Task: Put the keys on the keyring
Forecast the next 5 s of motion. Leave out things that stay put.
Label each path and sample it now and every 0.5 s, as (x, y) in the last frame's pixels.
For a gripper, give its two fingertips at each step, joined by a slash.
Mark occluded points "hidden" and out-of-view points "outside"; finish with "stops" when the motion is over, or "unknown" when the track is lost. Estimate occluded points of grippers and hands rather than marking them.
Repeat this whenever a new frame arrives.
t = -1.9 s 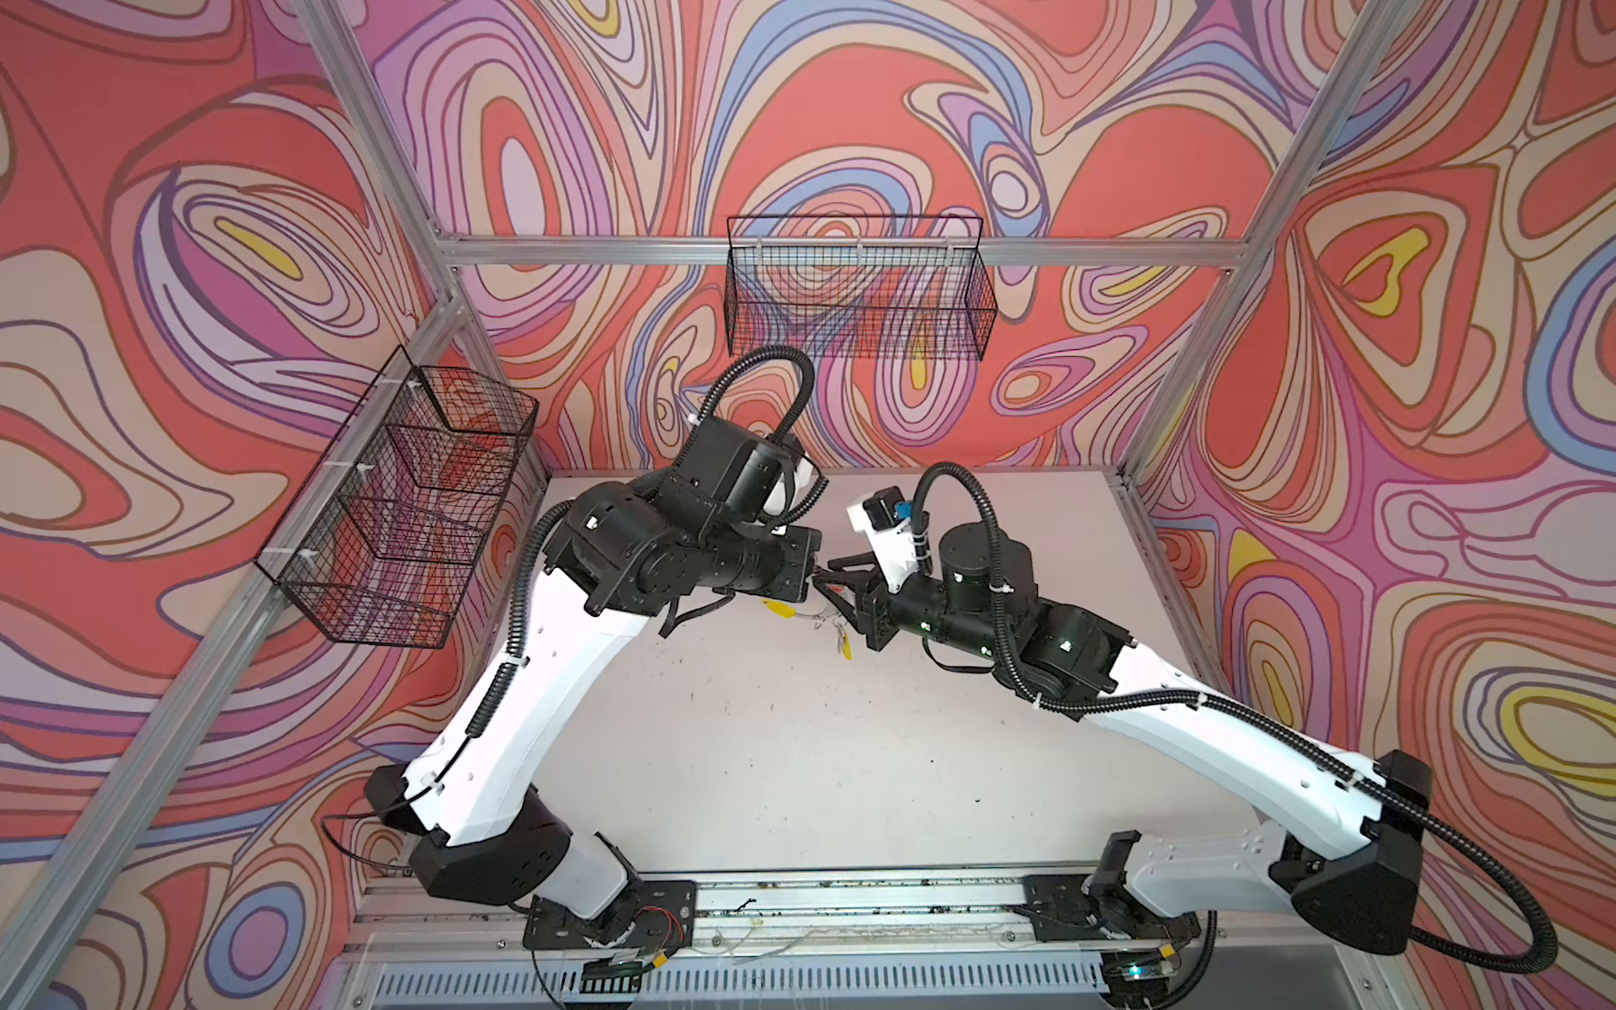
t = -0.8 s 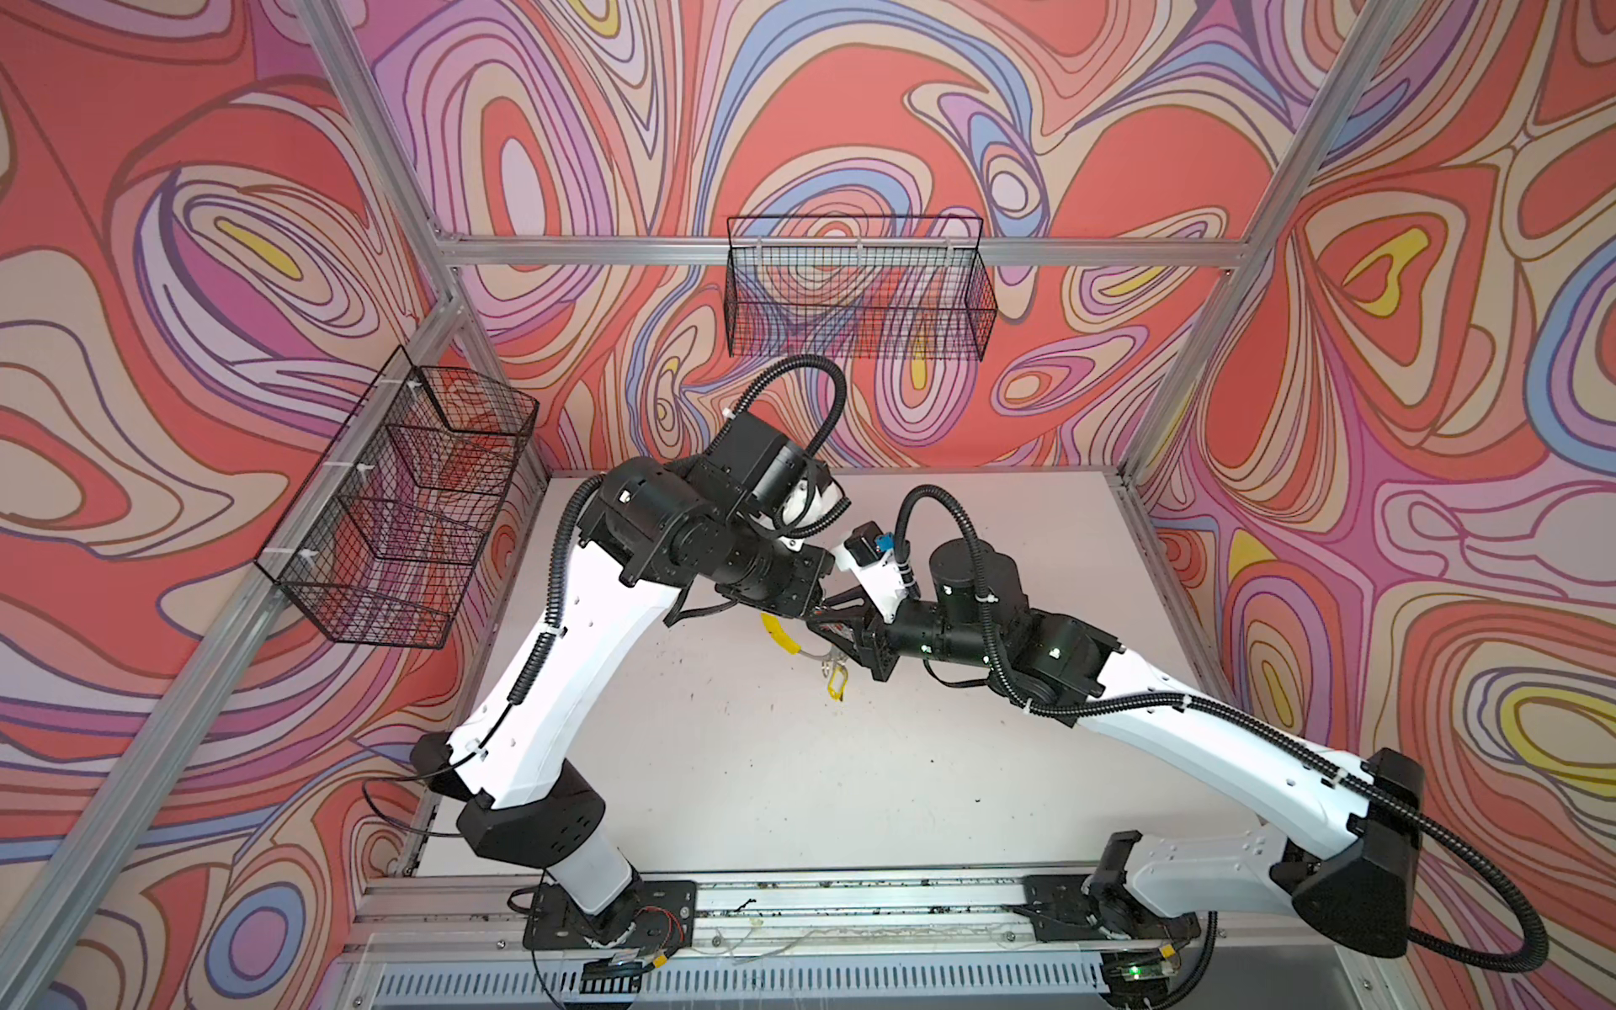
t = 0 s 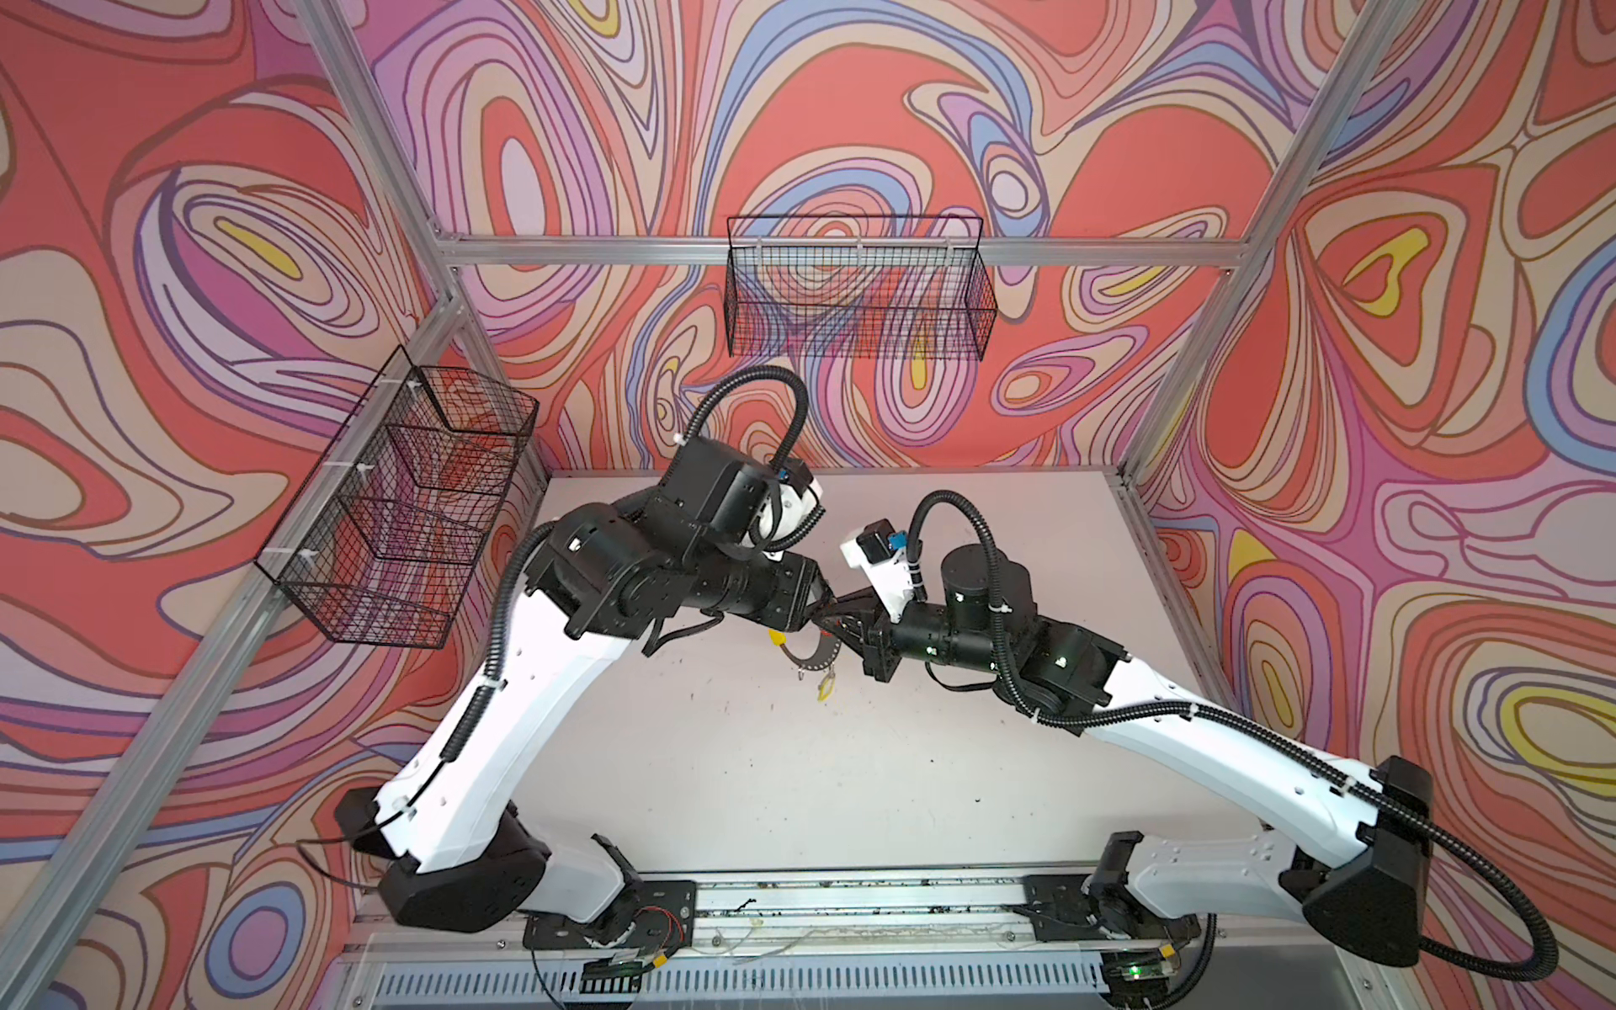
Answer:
large metal keyring with yellow sleeve: (808, 636) (816, 621) (826, 611) (828, 612) (831, 614) (824, 578) (828, 573) (831, 564) (832, 557) (827, 562) (822, 567)
key with yellow tag: (826, 684) (833, 667) (836, 664) (837, 669) (838, 674) (847, 665) (862, 659) hidden hidden hidden (841, 651)
key with red tag: hidden hidden hidden hidden hidden (841, 601) (845, 594) (847, 588) (845, 583) (829, 579) (814, 576)
robot's left gripper: (805, 591)/(831, 599) (816, 574)/(841, 577) (825, 568)/(845, 568) (842, 569)/(854, 569) (832, 581)/(832, 581) (833, 572)/(834, 572) (839, 569)/(839, 569) (819, 553)/(835, 560) (834, 544)/(850, 551) (843, 552)/(843, 552) (827, 548)/(827, 548)
robot's right gripper: (813, 614)/(814, 614) (822, 596)/(823, 595) (829, 589)/(830, 589) (830, 589)/(831, 588) (812, 612)/(829, 592) (816, 622)/(824, 611) (832, 607)/(833, 606) (859, 584)/(860, 583) (847, 589)/(848, 588) (842, 592)/(843, 591) (821, 613)/(836, 593)

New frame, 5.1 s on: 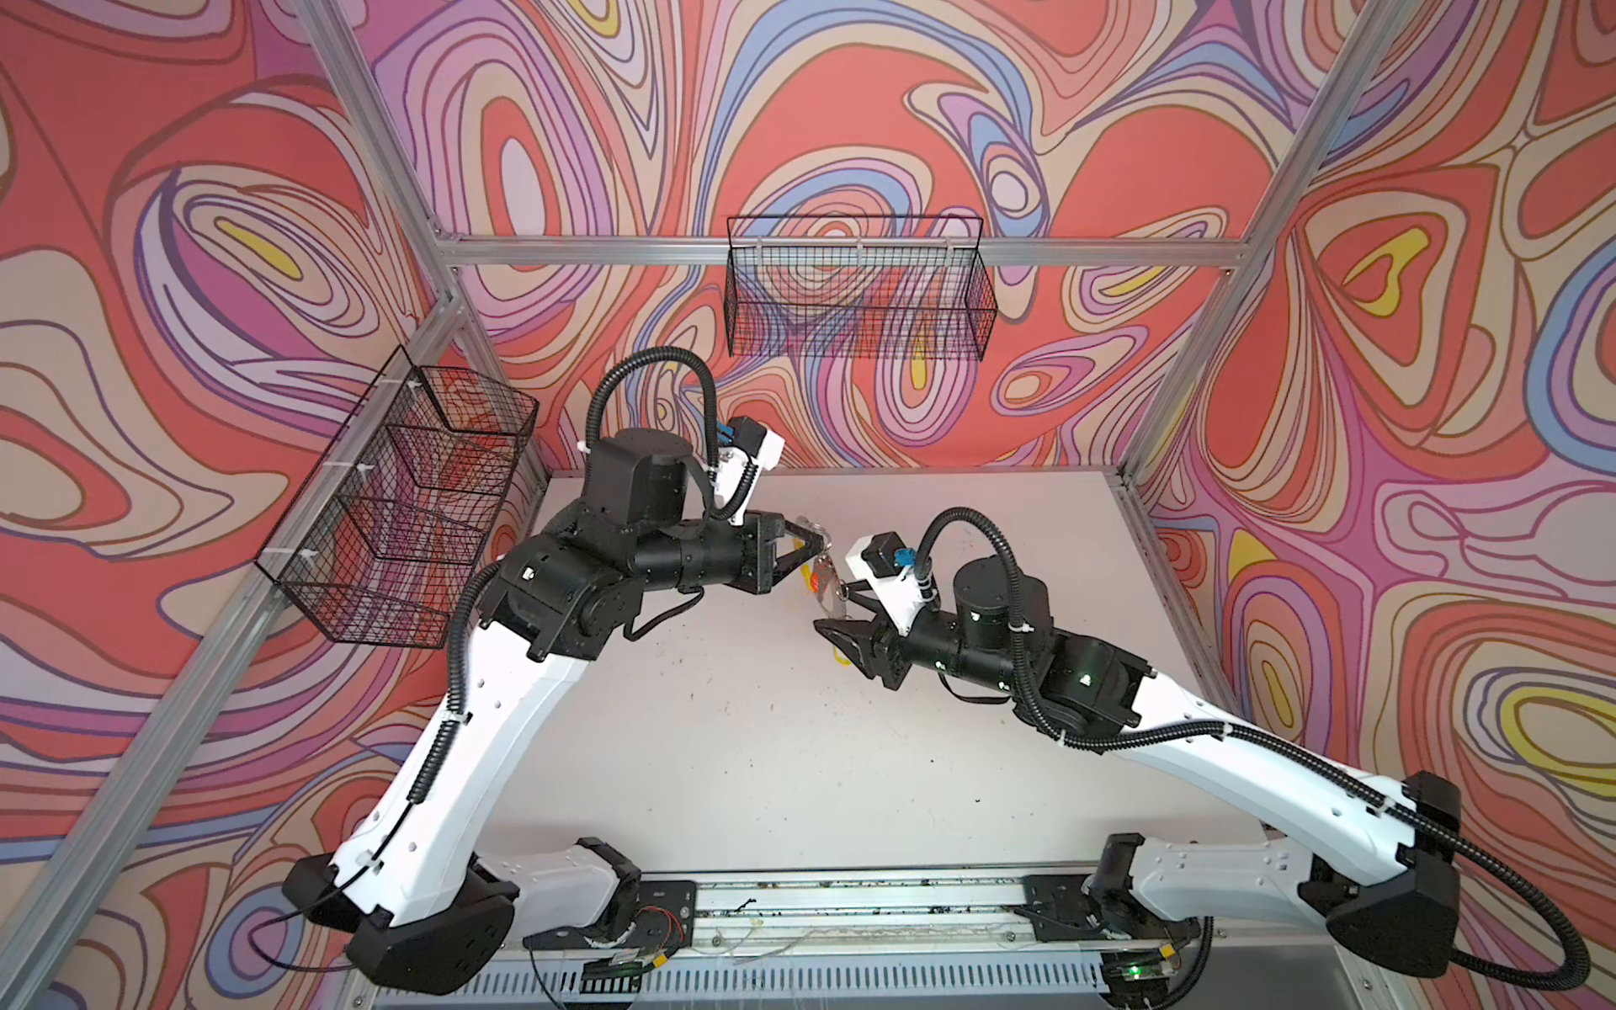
large metal keyring with yellow sleeve: (821, 568) (830, 605) (841, 628) (829, 629) (839, 627) stops
key with yellow tag: (841, 651) (843, 662) (865, 672) (855, 691) (861, 681) (865, 674) stops
key with red tag: (811, 576) (819, 609) (815, 614) hidden hidden hidden hidden hidden hidden hidden hidden
robot's left gripper: (821, 544)/(821, 544) (827, 577)/(827, 577) (828, 586)/(828, 586) (831, 585)/(831, 585) (817, 584)/(842, 585) (832, 571)/(851, 571) stops
robot's right gripper: (816, 624)/(839, 593) (814, 592)/(843, 559) (815, 603)/(835, 582) (825, 601)/(825, 601) (834, 598)/(834, 598) stops

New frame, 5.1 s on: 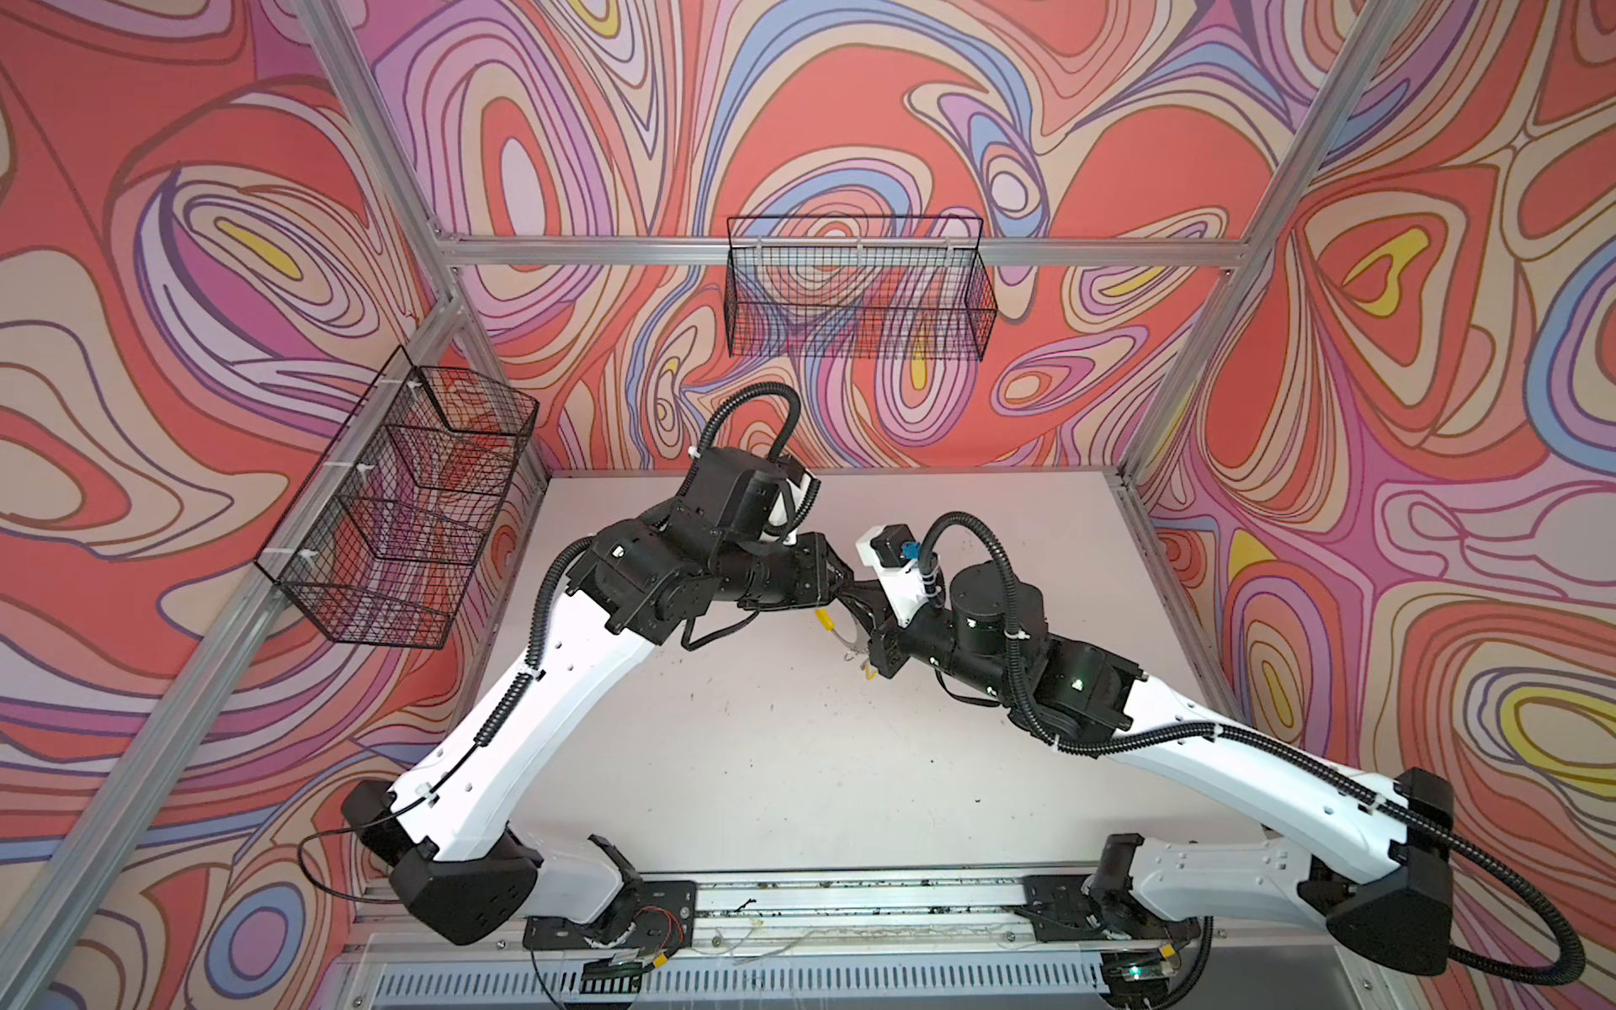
large metal keyring with yellow sleeve: (848, 621) (847, 620) (846, 619) (846, 620) (845, 606) (843, 588) hidden (818, 625) (818, 644) stops
key with yellow tag: (869, 669) (867, 669) (866, 670) (866, 671) (873, 659) (881, 644) hidden hidden (856, 690) (861, 696) (863, 703)
key with red tag: hidden hidden (816, 604) (816, 605) (814, 601) (813, 596) hidden hidden hidden hidden (837, 644)
robot's left gripper: (838, 580)/(853, 578) (829, 570)/(846, 568) (837, 564)/(853, 562) (849, 569)/(861, 568) (852, 571)/(852, 571) (841, 563)/(841, 563) (840, 585)/(840, 585) (835, 605)/(835, 605) stops
robot's right gripper: (838, 591)/(838, 591) (837, 591)/(837, 591) (836, 592)/(836, 592) (838, 592)/(838, 592) (838, 599)/(844, 593) (853, 599)/(884, 565) (830, 615)/(857, 583) (823, 629)/(846, 601) (813, 631)/(831, 608) (829, 625)/(834, 619) (831, 624)/(832, 623)

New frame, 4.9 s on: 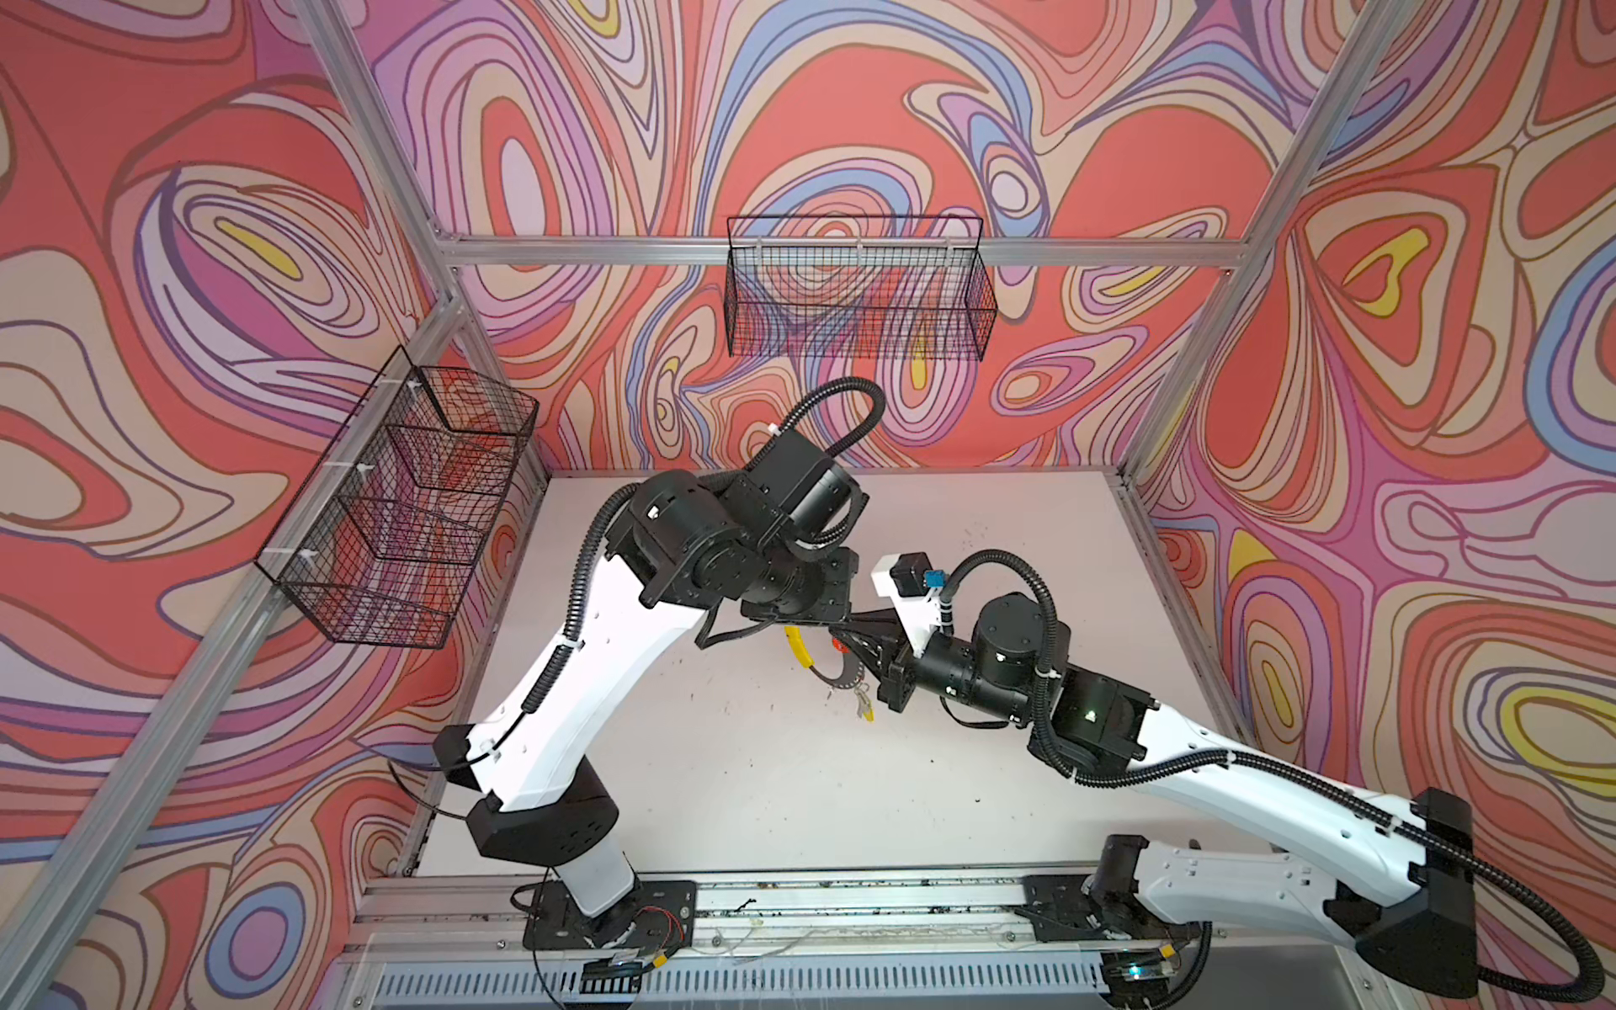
key with yellow tag: (864, 704) (861, 699) (859, 695) (863, 690) (864, 689) (864, 689) hidden (894, 727) hidden hidden hidden
robot's left gripper: (838, 604)/(838, 604) (816, 605)/(843, 607) (838, 588)/(859, 588) (838, 600)/(853, 598) (843, 593)/(850, 592) (847, 590)/(847, 590) (840, 595)/(840, 595) (804, 660)/(804, 660) (784, 664)/(803, 662) (823, 627)/(839, 621) (831, 606)/(841, 602)
robot's right gripper: (832, 624)/(832, 623) (834, 622)/(835, 622) (836, 618)/(837, 618) (841, 613)/(841, 613) (841, 613)/(841, 613) (841, 614)/(841, 613) (848, 609)/(848, 609) (854, 656)/(854, 655) (840, 638)/(841, 638) stops

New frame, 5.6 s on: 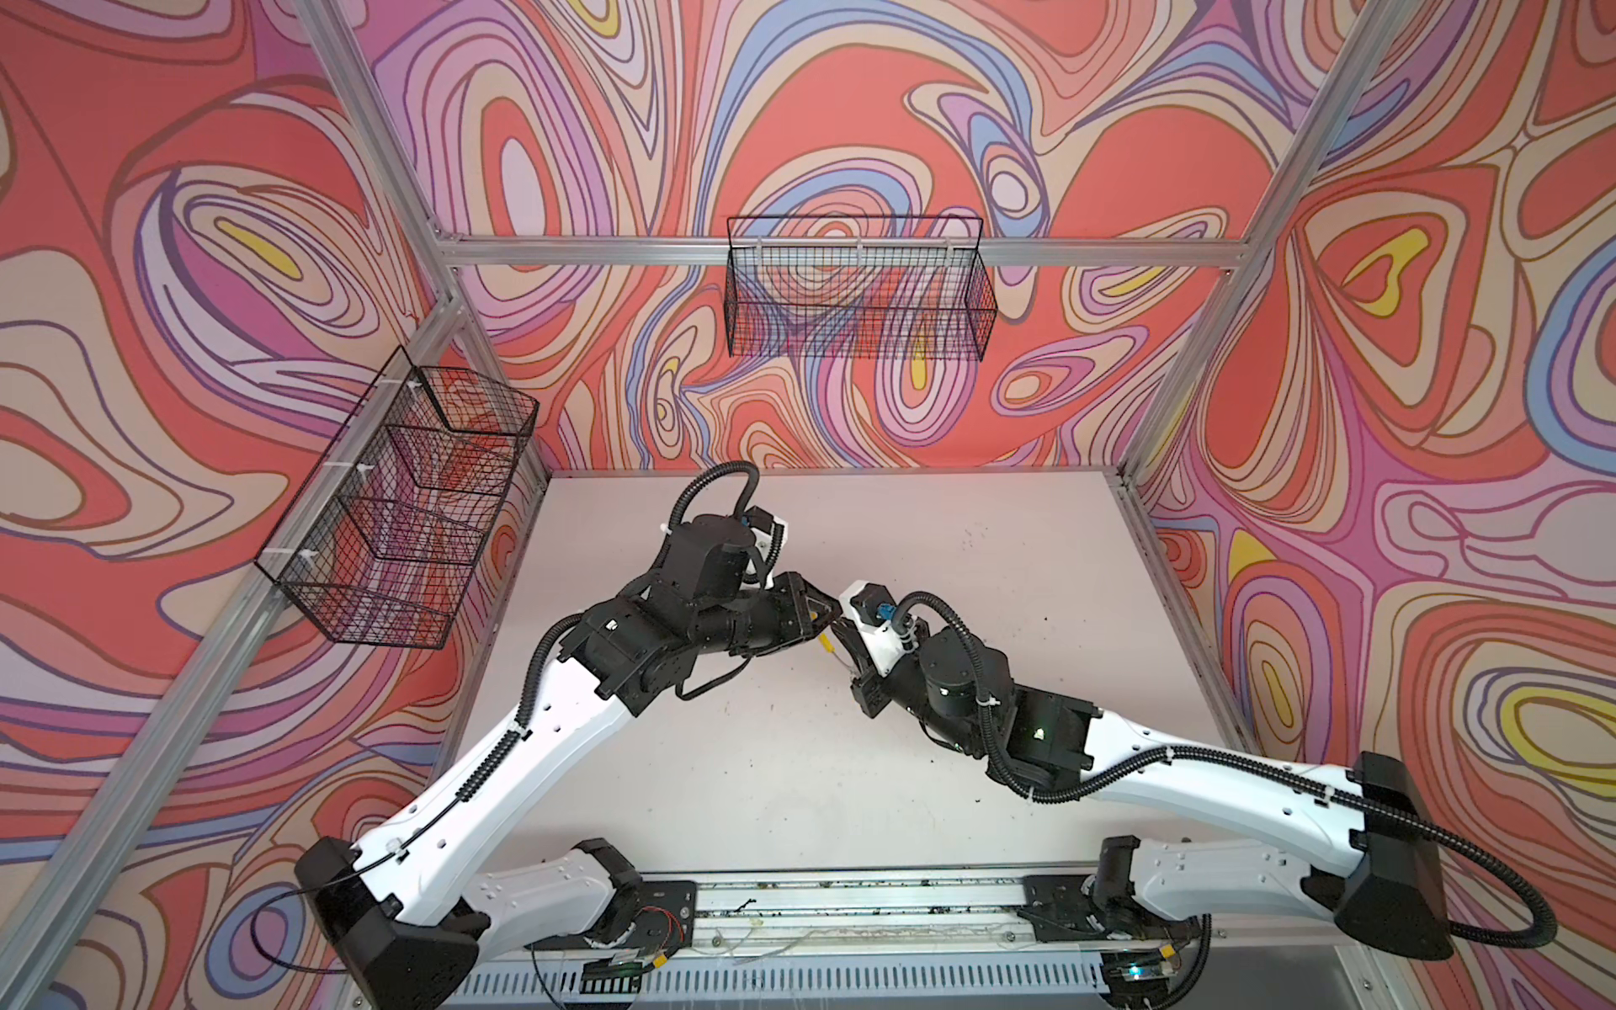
large metal keyring with yellow sleeve: (838, 634) (838, 634) (816, 631) (841, 631) (829, 643) (818, 654) (818, 670) (821, 687) (843, 689) stops
key with yellow tag: hidden hidden hidden (884, 679) hidden hidden hidden hidden (869, 757) (861, 744) (853, 730)
key with red tag: hidden hidden (813, 626) (836, 654) (831, 663) (827, 672) (828, 676) (831, 679) (828, 702) stops
robot's left gripper: (830, 612)/(840, 608) (832, 609)/(835, 608) (830, 597)/(830, 597) (843, 607)/(843, 607) (840, 616)/(840, 616) (842, 628)/(842, 628) (845, 651)/(845, 651) stops
robot's right gripper: (833, 626)/(834, 625) (835, 624)/(835, 624) (802, 651)/(825, 623) (848, 639)/(873, 602) (847, 684)/(866, 651) (835, 685)/(848, 657) (847, 671)/(847, 671) (856, 697)/(874, 660) (837, 689)/(853, 653) (841, 676)/(849, 660) (842, 679)/(845, 673)

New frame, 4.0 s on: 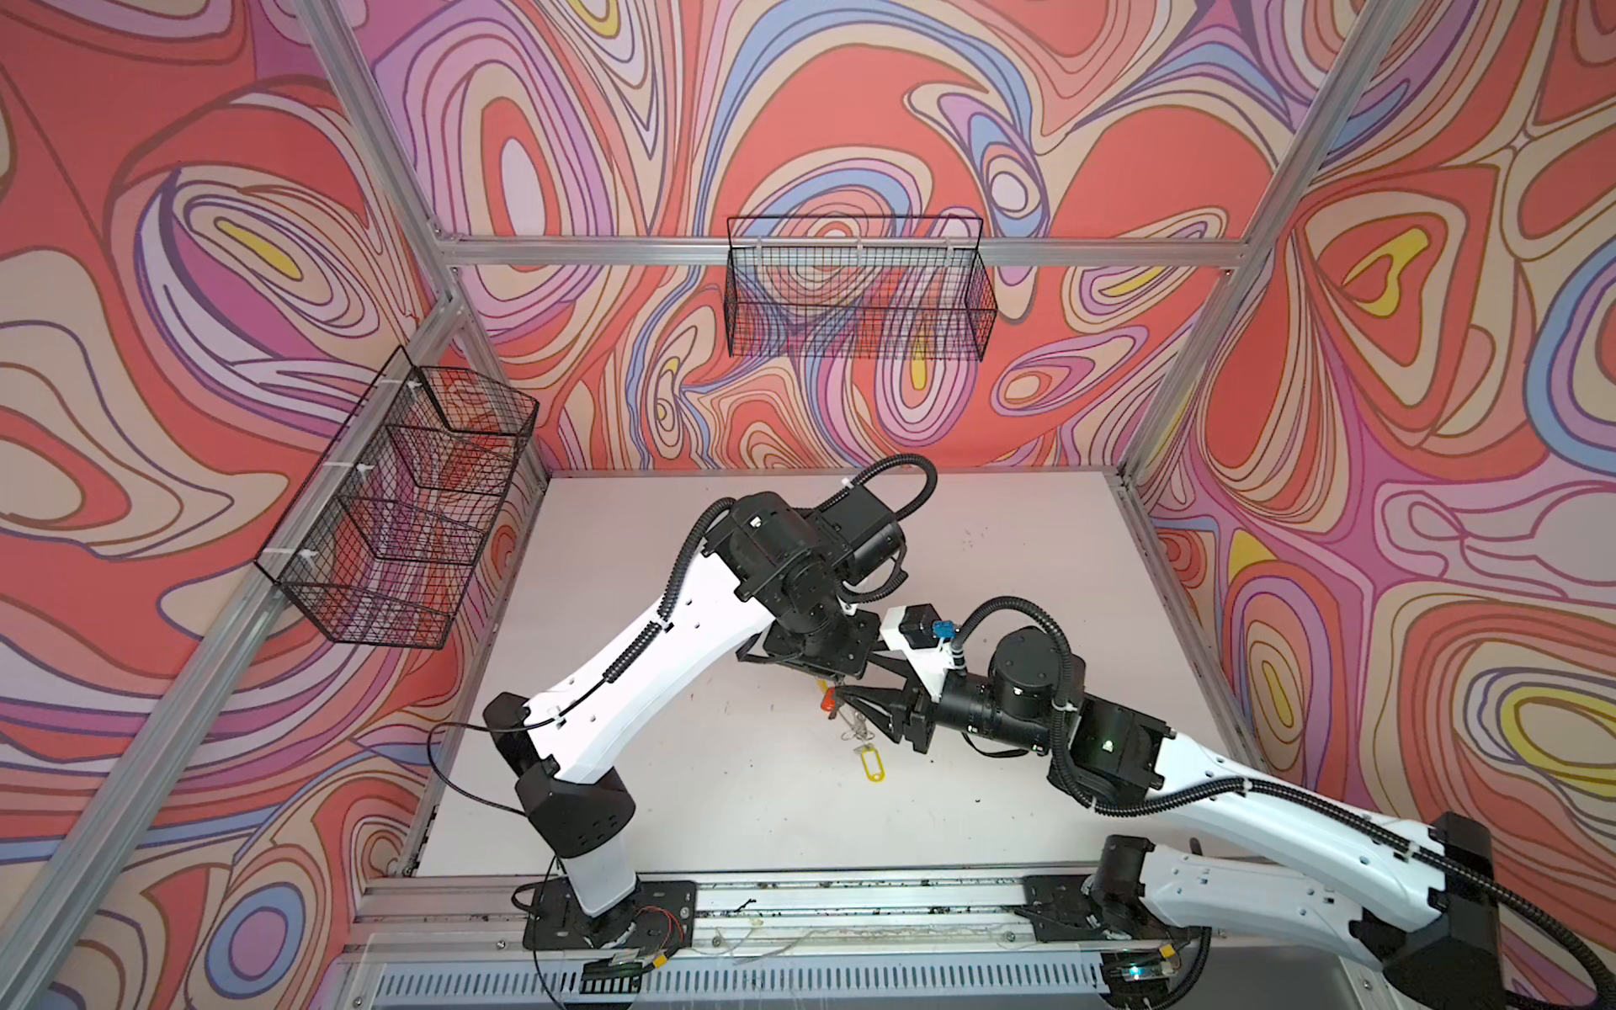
large metal keyring with yellow sleeve: (843, 689) (840, 687) (836, 684) (833, 689) (831, 674) (822, 666) (828, 656) stops
key with yellow tag: (869, 757) (861, 744) (853, 730) (894, 737) (871, 715) (844, 702) (858, 692) hidden hidden hidden hidden
key with red tag: (828, 702) (832, 697) (836, 692) (841, 677) (843, 677) (837, 664) stops
robot's left gripper: (843, 672)/(843, 672) (844, 666)/(844, 666) (846, 663)/(846, 663) (845, 660)/(845, 660) (848, 651)/(848, 651) (843, 642)/(843, 642) (838, 626)/(838, 626) (828, 627)/(828, 627) (835, 629)/(835, 629) stops
robot's right gripper: (837, 689)/(853, 653) (841, 676)/(849, 660) (842, 679)/(845, 673) (846, 676)/(846, 676) (854, 666)/(854, 666) (866, 682)/(866, 682) (861, 716)/(869, 690) (835, 708)/(847, 678) (823, 685)/(833, 653) (819, 674)/(828, 650) (829, 653)/(829, 653)

